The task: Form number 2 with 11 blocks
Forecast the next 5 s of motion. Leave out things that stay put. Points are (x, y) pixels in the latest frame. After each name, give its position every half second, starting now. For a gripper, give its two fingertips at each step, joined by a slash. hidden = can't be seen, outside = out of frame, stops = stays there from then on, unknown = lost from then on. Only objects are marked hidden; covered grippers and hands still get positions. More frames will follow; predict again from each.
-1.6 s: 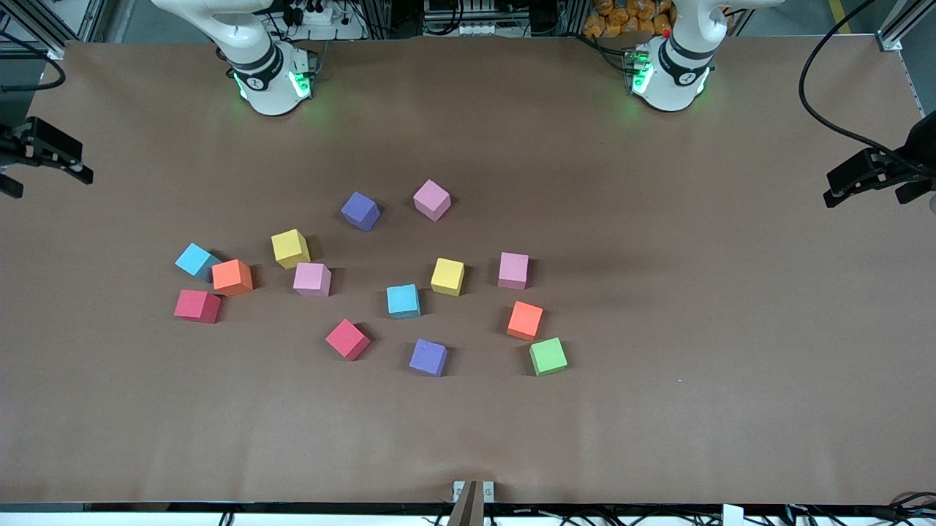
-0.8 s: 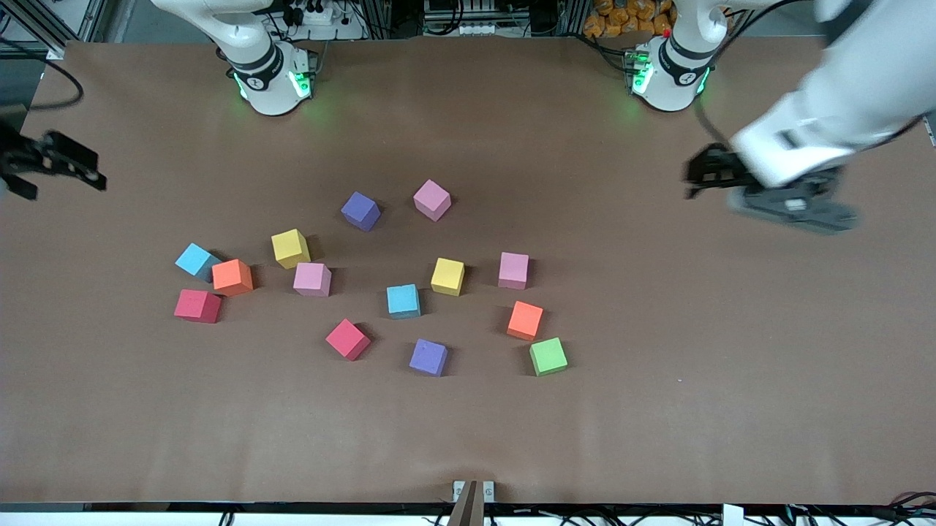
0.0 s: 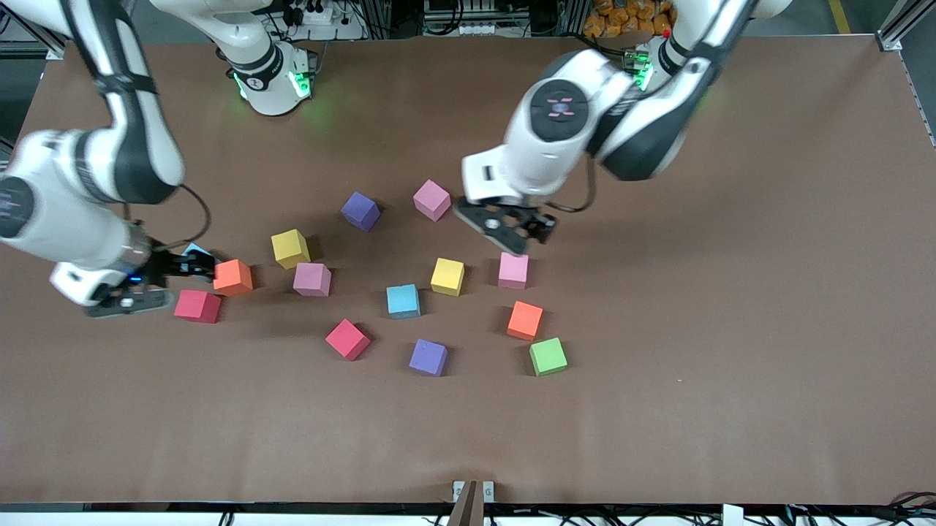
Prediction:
pink block: (431, 200) (431, 200) (431, 200) (431, 200) (431, 200) (431, 200) (431, 200) (434, 199) (429, 181) (424, 169) (425, 169)
robot's left gripper: (487, 208)/(526, 236) (427, 189)/(463, 212) (413, 191)/(447, 208) (418, 191)/(449, 208) (419, 187)/(449, 204) (419, 190)/(448, 207) (416, 192)/(443, 206) (420, 194)/(440, 204) (416, 179)/(439, 179) (407, 159)/(430, 157) (411, 162)/(433, 159)
robot's right gripper: (168, 283)/(213, 275) (208, 289)/(248, 281) (216, 288)/(254, 280) (212, 287)/(250, 277) (208, 287)/(246, 277) (208, 287)/(246, 277) (210, 282)/(248, 272) (211, 279)/(248, 269) (220, 276)/(244, 270) (214, 280)/(238, 273) (200, 287)/(223, 280)

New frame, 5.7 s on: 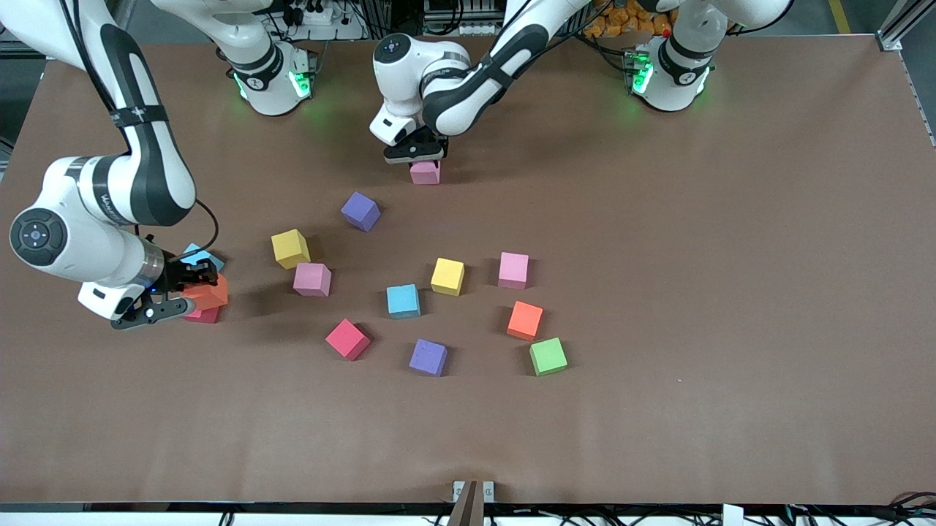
orange block: (208, 291) (231, 288) (255, 286) (303, 267) (362, 242) (425, 204) (455, 186) (462, 168) (454, 163) stops
robot's left gripper: (412, 166)/(434, 164) (406, 166)/(438, 163) (404, 160)/(438, 156) (408, 160)/(447, 158) (472, 206)/(515, 204) (547, 249)/(591, 246) (579, 262)/(621, 257) (570, 257)/(612, 256) (555, 258)/(596, 256) (550, 256)/(591, 254) (548, 255)/(588, 253)
robot's right gripper: (190, 288)/(214, 282) (211, 289)/(234, 281) (234, 286)/(257, 278) (275, 277)/(298, 269) (351, 247)/(374, 239) (425, 211)/(445, 201) (462, 185)/(473, 168) (458, 172)/(460, 153) (451, 164)/(450, 146) stops

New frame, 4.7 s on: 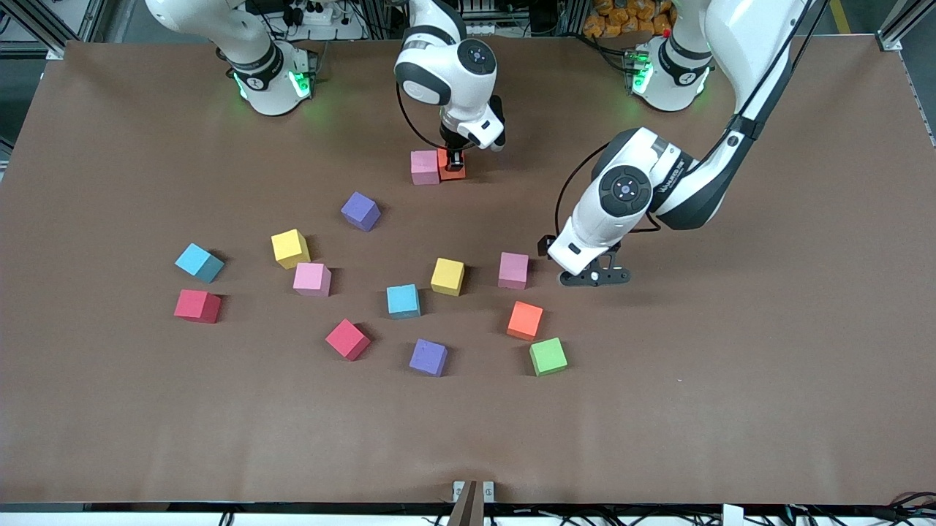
pink block: (513, 270) (513, 270) (513, 270) (513, 270) (513, 270) hidden hidden hidden hidden (494, 229) (499, 217)
robot's left gripper: (549, 256)/(590, 254) (547, 254)/(588, 252) (547, 254)/(588, 253) (528, 261)/(568, 259) (510, 277)/(549, 279) (497, 272)/(535, 277) (494, 270)/(531, 276) (495, 268)/(527, 274) (502, 269)/(525, 270) (483, 248)/(503, 236) (489, 221)/(501, 202)
robot's right gripper: (450, 169)/(448, 151) (450, 172)/(448, 154) (448, 174)/(446, 157) (448, 177)/(447, 154) (449, 180)/(447, 148) (449, 176)/(448, 144) (429, 165)/(434, 131) (367, 222)/(387, 189) (344, 239)/(367, 209) (348, 231)/(371, 203) (351, 228)/(373, 200)

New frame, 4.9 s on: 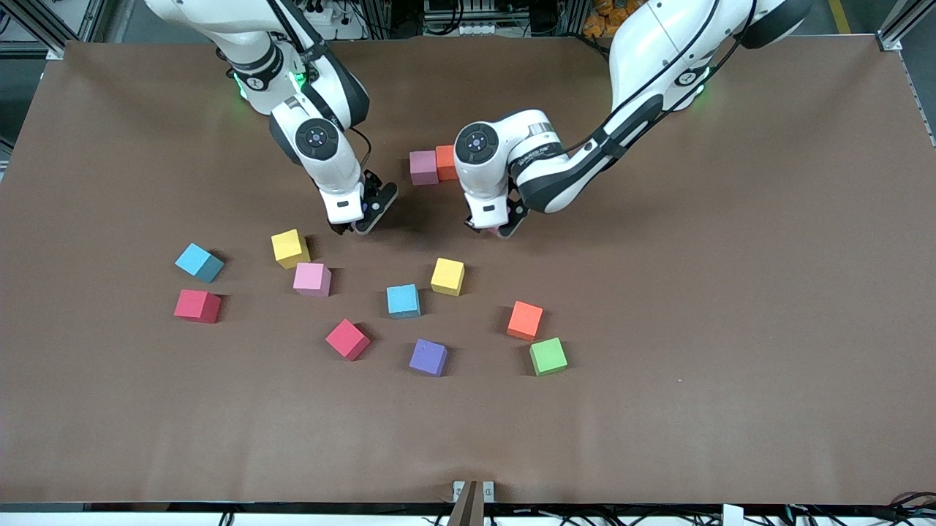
pink block: (496, 219) (509, 210) (501, 201) (491, 189) (481, 178) (478, 172) (477, 169) stops
robot's left gripper: (483, 225)/(497, 207) (503, 218)/(508, 196) (497, 210)/(497, 188) (476, 186)/(478, 165) (472, 182)/(474, 161) (476, 183)/(477, 162) (474, 180)/(475, 159) stops
robot's right gripper: (350, 228)/(373, 200) (355, 225)/(371, 205) (356, 224)/(372, 209) (358, 230)/(377, 221) (360, 235)/(381, 233) stops

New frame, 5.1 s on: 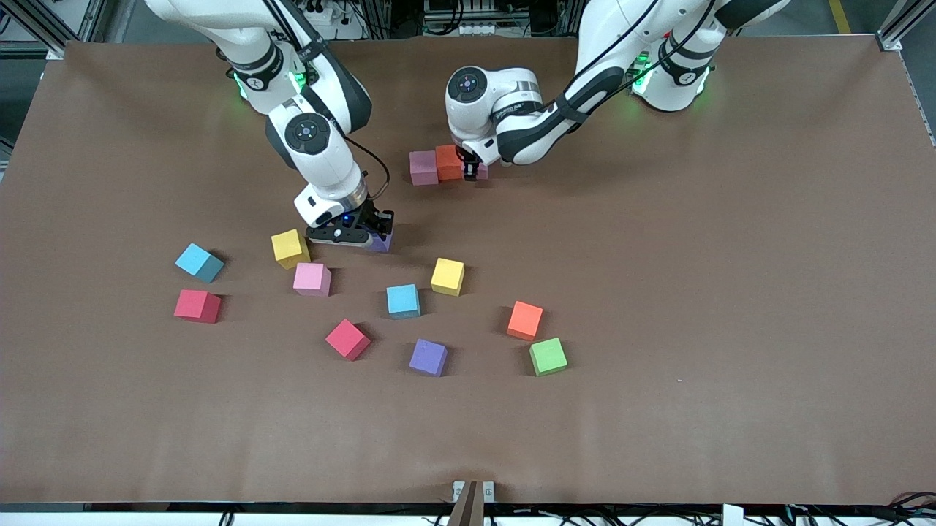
purple block: (376, 235) (376, 235) (379, 235) (387, 234) (398, 230) (417, 224) (445, 214) (466, 201) (473, 192) (475, 185) (475, 183)
robot's left gripper: (471, 175)/(472, 154) (471, 175)/(472, 154) (470, 180)/(473, 148) (469, 175)/(473, 143) (466, 166)/(471, 133) (467, 168)/(472, 135) (479, 186)/(483, 151) (496, 185)/(499, 149) (520, 195)/(521, 158) (555, 229)/(563, 191) (560, 276)/(584, 244)
robot's right gripper: (362, 236)/(383, 238) (363, 236)/(383, 238) (364, 236)/(385, 238) (377, 234)/(397, 236) (387, 231)/(407, 234) (402, 226)/(422, 229) (438, 208)/(457, 213) (452, 204)/(472, 208) (462, 192)/(482, 194) (465, 186)/(485, 188) (466, 185)/(485, 187)

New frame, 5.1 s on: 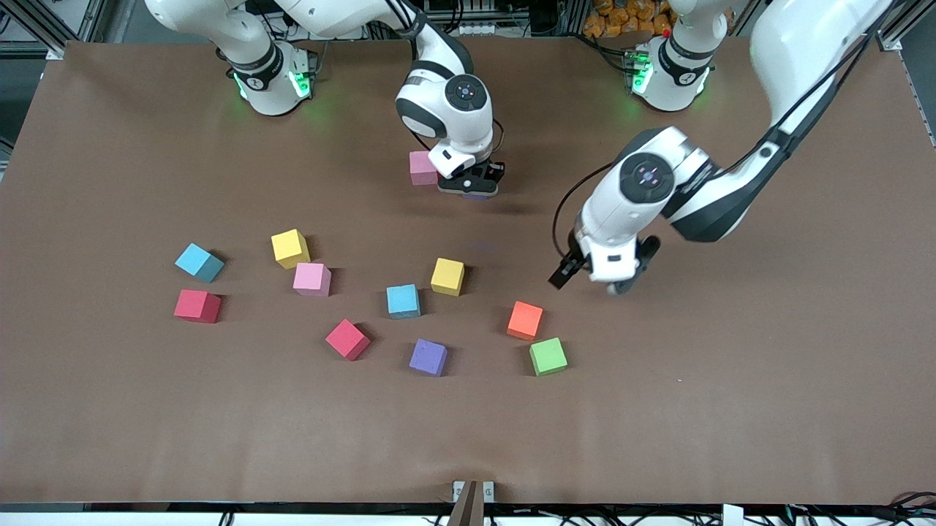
robot's left gripper: (555, 281)/(580, 250) (534, 313)/(565, 287) (531, 337)/(560, 313) (522, 342)/(546, 314) (521, 347)/(529, 311) (519, 346)/(520, 308) (509, 336)/(513, 299) (515, 322)/(526, 287) (514, 322)/(529, 288) (523, 328)/(538, 293) (524, 325)/(536, 296)
robot's right gripper: (466, 185)/(485, 186) (457, 181)/(493, 183) (459, 185)/(495, 187) (416, 224)/(454, 229) (329, 263)/(369, 268) (290, 282)/(331, 279) (296, 287)/(335, 281) (286, 291)/(325, 284) (288, 291)/(327, 283) (291, 290)/(329, 279) (292, 284)/(329, 273)

